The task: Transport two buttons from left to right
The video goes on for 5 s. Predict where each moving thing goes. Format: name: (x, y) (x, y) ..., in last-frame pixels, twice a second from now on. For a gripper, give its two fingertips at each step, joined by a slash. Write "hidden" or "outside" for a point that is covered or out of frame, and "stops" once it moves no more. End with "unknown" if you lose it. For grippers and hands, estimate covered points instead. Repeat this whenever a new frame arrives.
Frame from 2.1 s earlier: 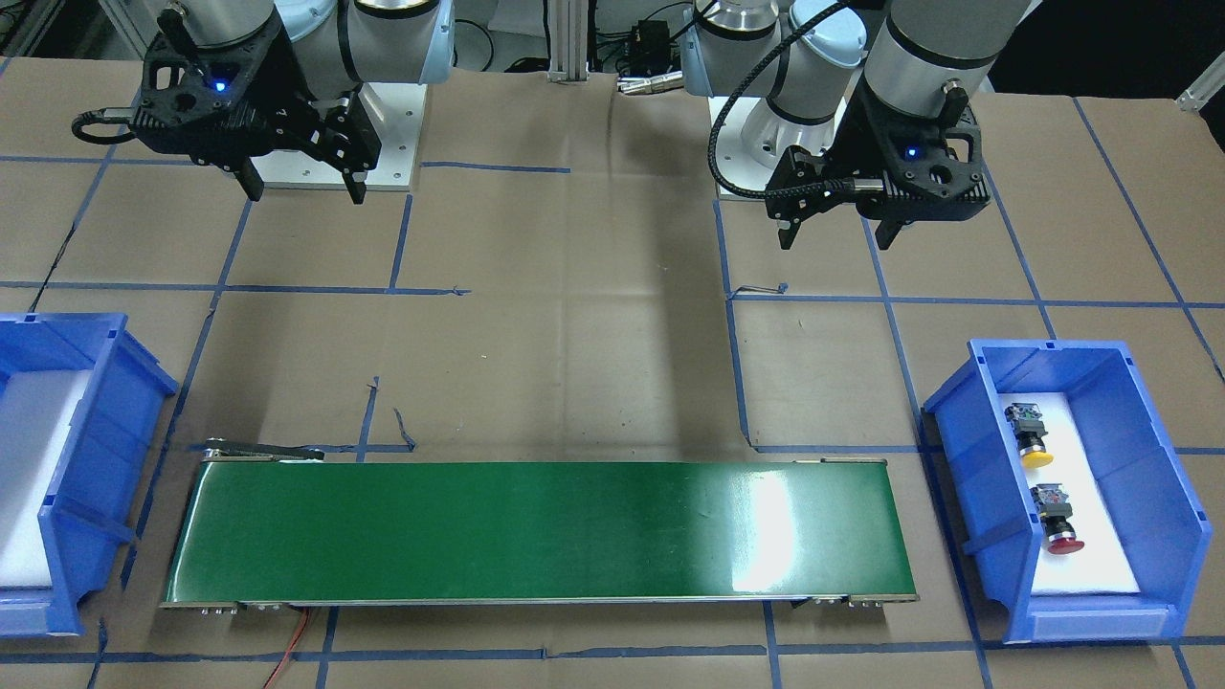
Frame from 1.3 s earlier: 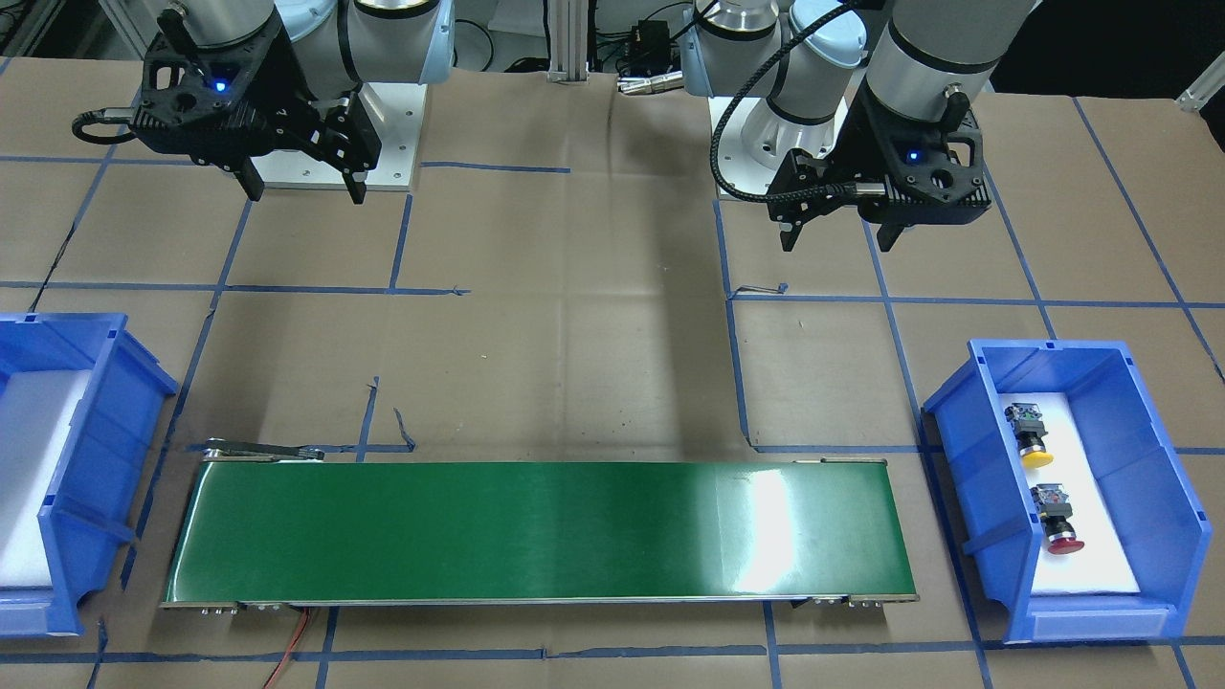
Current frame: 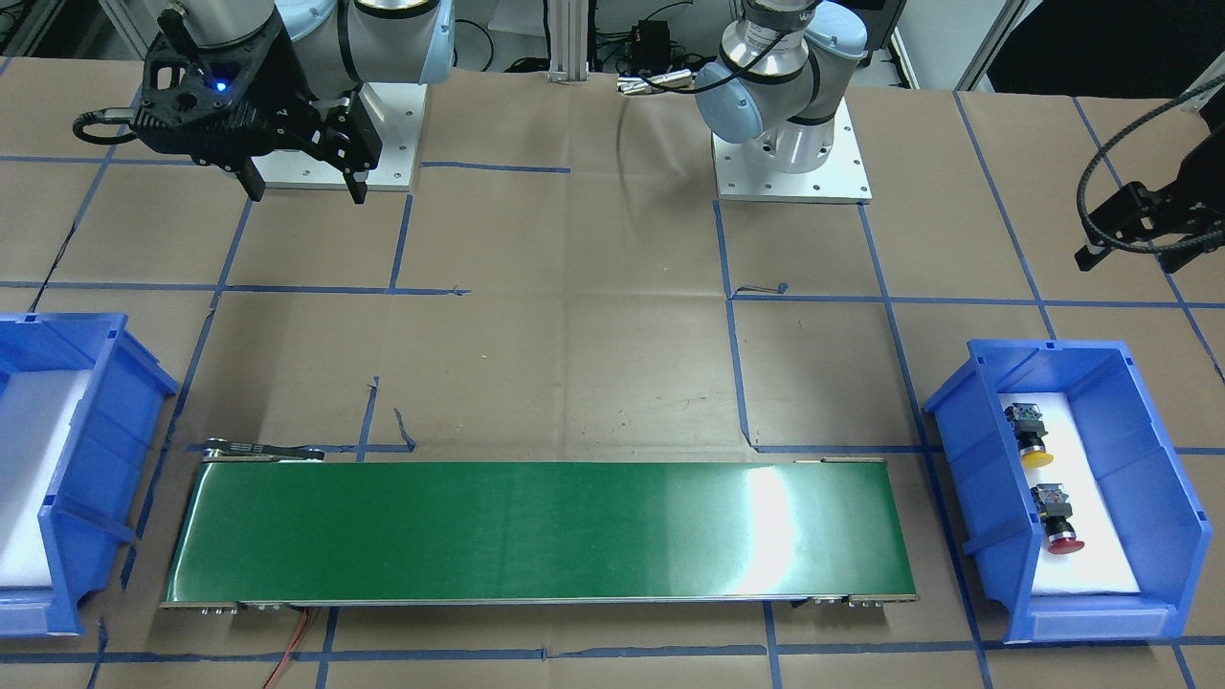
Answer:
yellow push button: (1028, 433) (1028, 433) (1028, 433) (1028, 433) (1028, 433) (1028, 433) (1030, 434) (1062, 424) (1136, 398) (1100, 403) (998, 427)
robot's left gripper: (1159, 269)/(1081, 268) (1165, 333)/(1089, 333) (1139, 397)/(1068, 396) (1100, 427)/(1032, 427) (1065, 429)/(1000, 428) (1052, 431)/(991, 431) (1047, 435)/(1000, 435) (1052, 437)/(1023, 438) (1134, 408)/(1102, 409) (1172, 387)/(1137, 388) (1025, 418)/(988, 423)

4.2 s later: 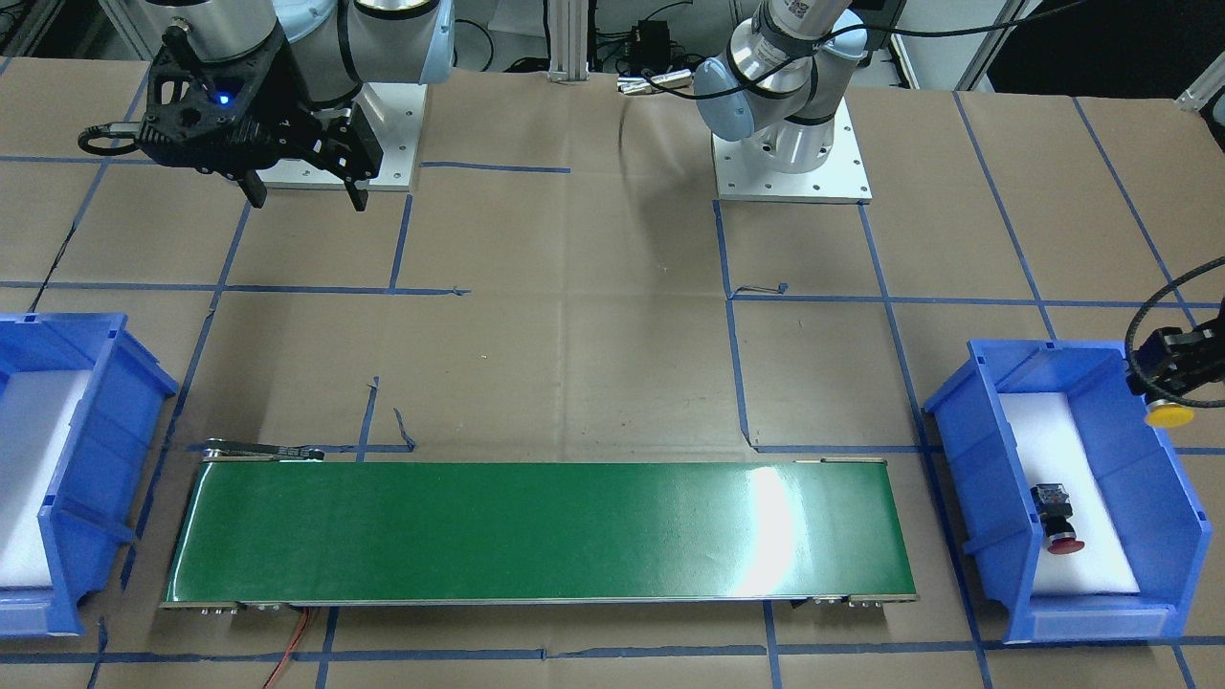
yellow push button: (1164, 389) (1061, 412) (959, 441) (854, 489) (816, 508) (806, 515) (796, 522) (775, 522) (755, 521) (735, 521) (715, 521)
robot's left gripper: (1165, 390)/(1131, 391) (1132, 401)/(1097, 404) (960, 428)/(922, 433) (854, 482)/(818, 486) (827, 499)/(793, 502) (815, 515)/(783, 518) (827, 517)/(780, 522) (866, 507)/(790, 517) (922, 443)/(836, 454) (1005, 422)/(915, 429) (1165, 413)/(1076, 413)

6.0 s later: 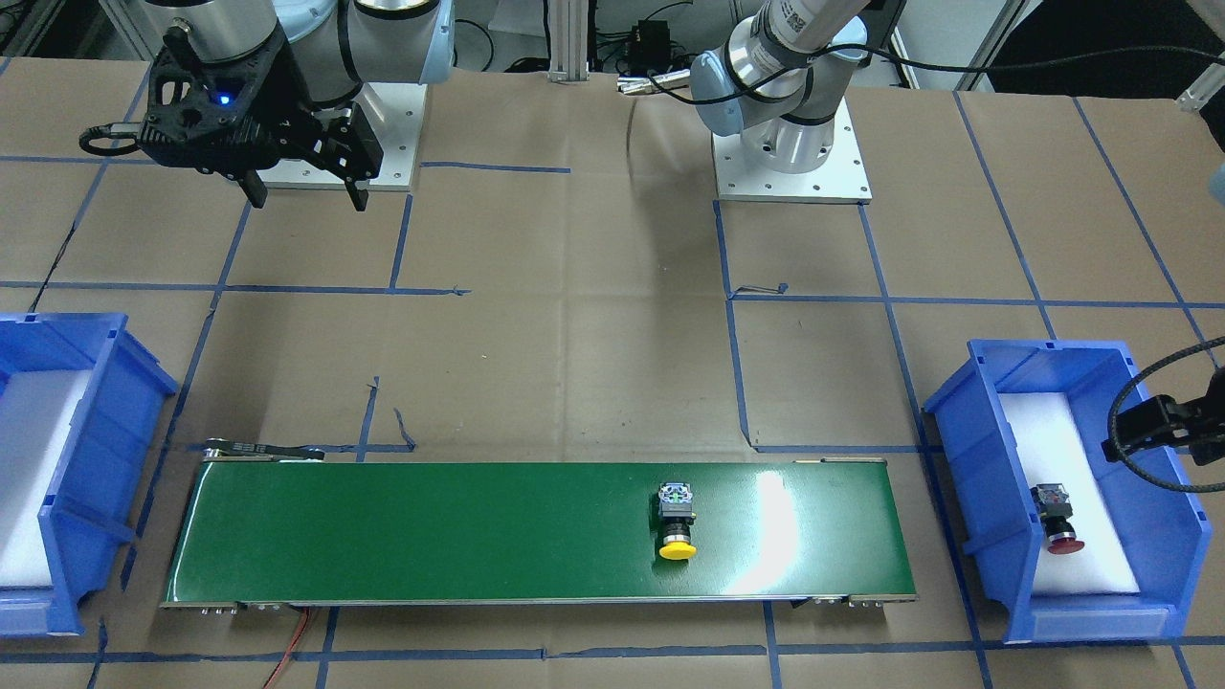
yellow push button: (676, 521) (654, 521) (633, 521) (612, 521) (593, 521) (574, 521) (556, 521) (536, 521) (516, 521) (496, 522) (476, 522)
red push button: (1055, 517) (1055, 517) (1055, 517) (1056, 517) (1061, 516) (1066, 515) (1097, 491) (1149, 430) (1129, 404) (1039, 420) (944, 429)
robot's left gripper: (1189, 456)/(1109, 454) (1163, 492)/(1086, 490) (1119, 504)/(1047, 503) (1095, 509)/(1027, 508) (1091, 515)/(1026, 515) (1069, 517)/(1039, 518) (1094, 497)/(1064, 497) (1161, 419)/(1125, 420) (1158, 398)/(1120, 398) (1066, 420)/(1026, 419) (943, 423)/(903, 423)
robot's right gripper: (361, 208)/(268, 204) (362, 208)/(270, 205) (371, 240)/(282, 237) (375, 286)/(287, 284) (375, 328)/(288, 327) (377, 339)/(290, 338) (380, 348)/(294, 347) (392, 366)/(307, 367) (409, 402)/(327, 406) (405, 454)/(323, 456) (411, 483)/(332, 480)

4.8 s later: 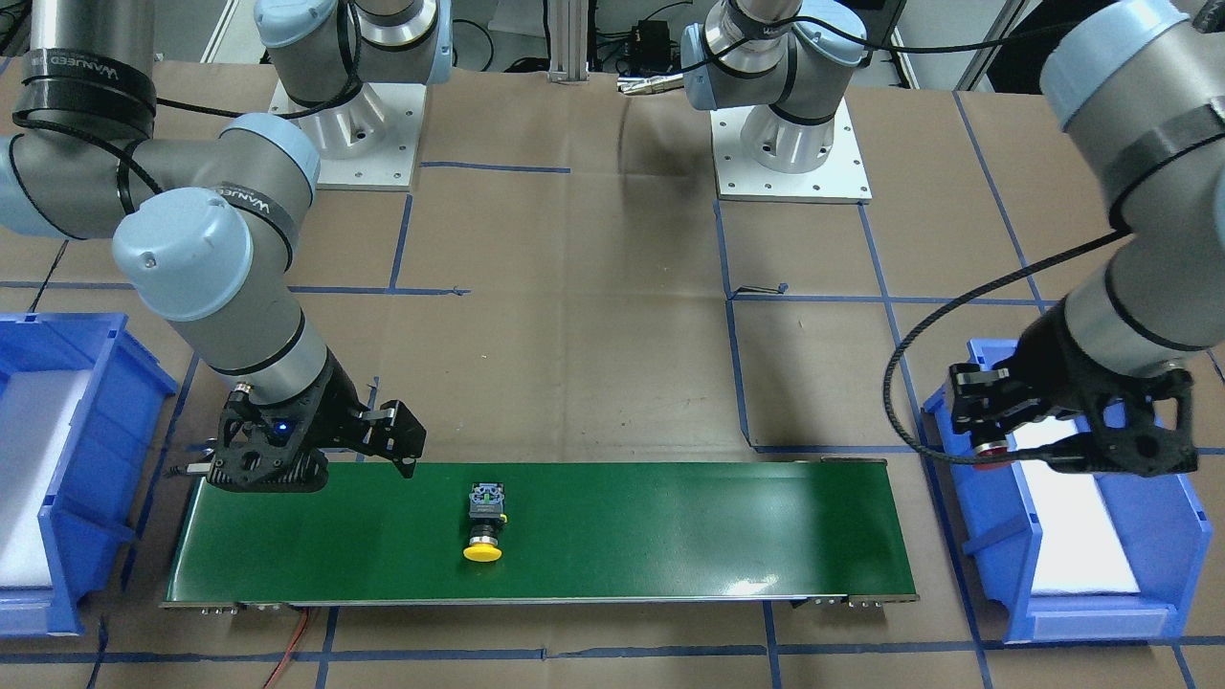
yellow push button: (484, 522) (465, 522) (446, 522) (427, 523) (409, 524) (387, 527) (364, 529) hidden hidden hidden (10, 431)
red push button: (988, 429) (893, 433) (862, 478) (845, 499) (828, 517) (818, 521) (808, 522) (793, 522) (774, 522) (756, 522) (738, 522)
robot's left gripper: (1001, 424)/(961, 424) (902, 424)/(862, 424) (878, 471)/(841, 468) (853, 503)/(818, 498) (845, 519)/(811, 515) (844, 521)/(810, 517) (867, 521)/(801, 515) (900, 482)/(815, 475) (915, 357)/(823, 349) (904, 256)/(814, 253) (883, 241)/(797, 237)
robot's right gripper: (407, 470)/(327, 470) (421, 504)/(342, 501) (442, 514)/(361, 510) (454, 514)/(376, 509) (451, 513)/(374, 507) (422, 523)/(351, 515) (394, 526)/(357, 523) (282, 512)/(238, 512) (13, 473)/outside outside (6, 432)/outside

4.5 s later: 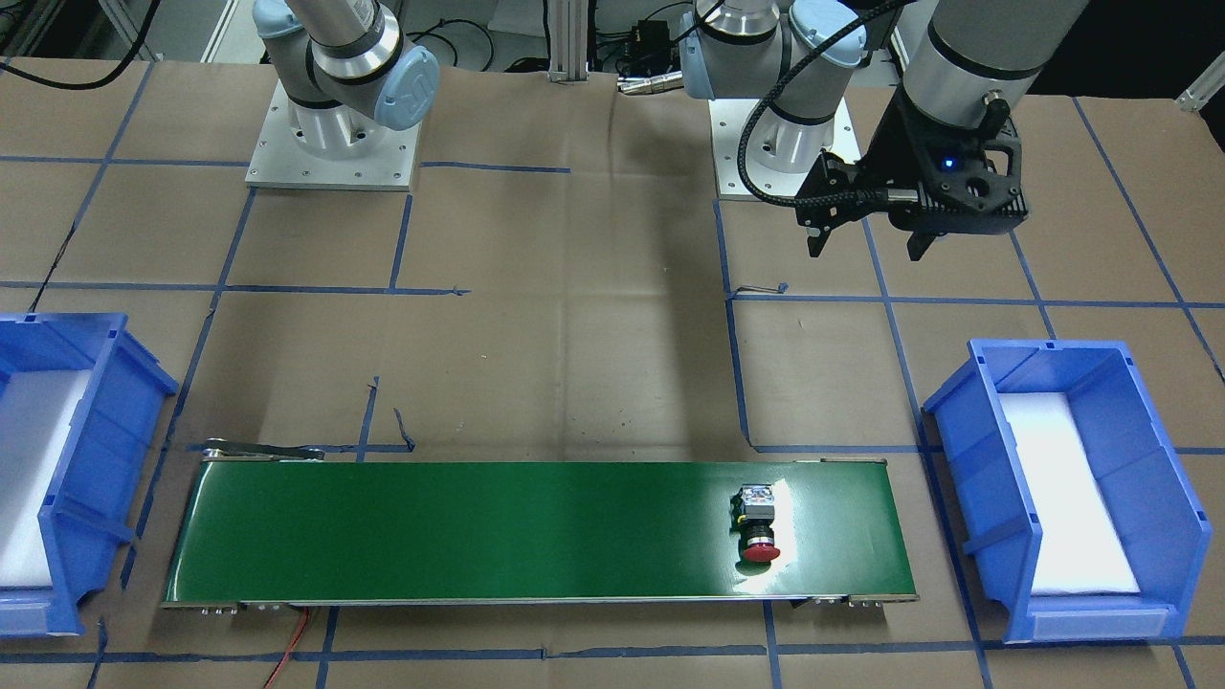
yellow push button: hidden (10, 431) (17, 426) (33, 418) (45, 420) stops
red push button: (756, 522) (738, 522) (719, 523) (699, 524) (680, 524) (661, 524) (641, 524) (620, 524) (601, 524) (581, 524) (561, 524)
robot's left gripper: (905, 257)/(814, 254) (884, 241)/(797, 237) (882, 249)/(795, 245) (892, 254)/(804, 250) (891, 253)/(803, 249) (893, 253)/(805, 248) (899, 255)/(810, 251) (902, 258)/(812, 255) stops
robot's right gripper: outside (5, 432)/outside (52, 424)/(11, 429) (68, 415)/(30, 419) (63, 419)/(23, 422) (57, 418)/outside outside (50, 399)/outside (206, 388)/(107, 398) (277, 390)/(179, 399) (313, 387)/(214, 400)

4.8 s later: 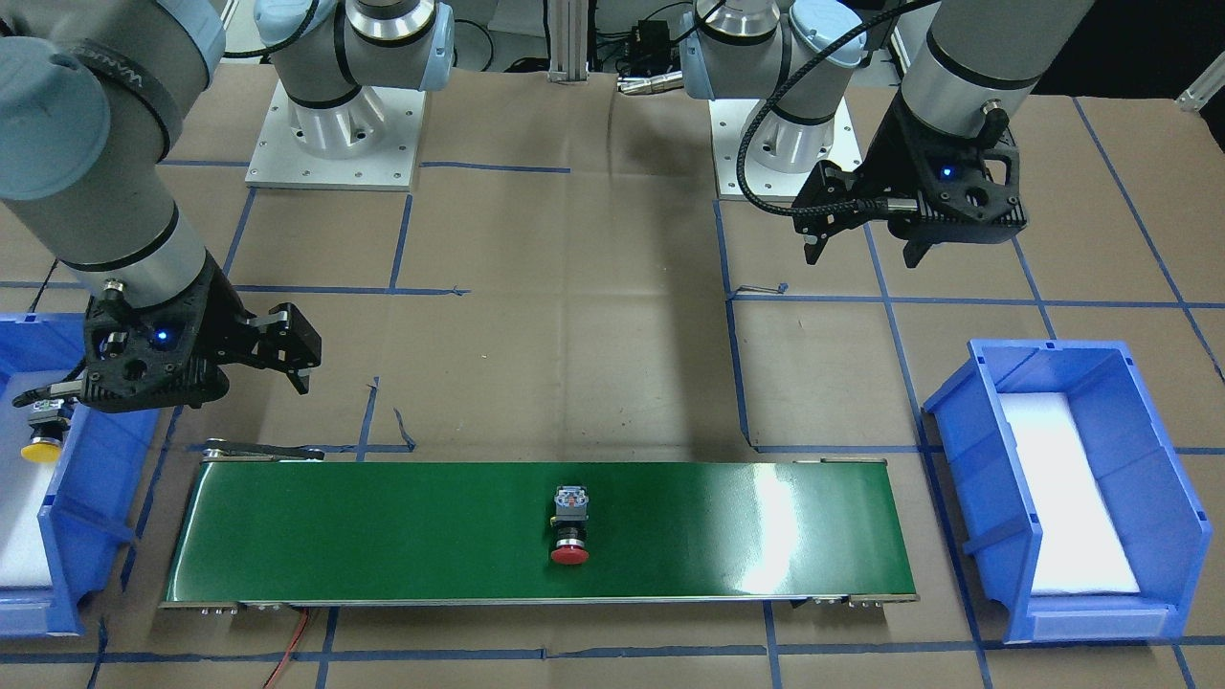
red push button: (570, 524) (549, 524) (530, 524) (509, 524) (487, 525) (465, 526) (445, 527) (425, 528) (408, 530) (346, 522) (184, 491)
robot's right gripper: (302, 388)/(204, 400) (316, 386)/(218, 401) (319, 386)/(222, 401) (333, 408)/(236, 424) (363, 454)/(271, 470) (412, 487)/(326, 494) (427, 510)/(345, 507) (450, 515)/(374, 510) (434, 515)/(381, 511) (403, 522)/(367, 520) (275, 503)/(233, 504)

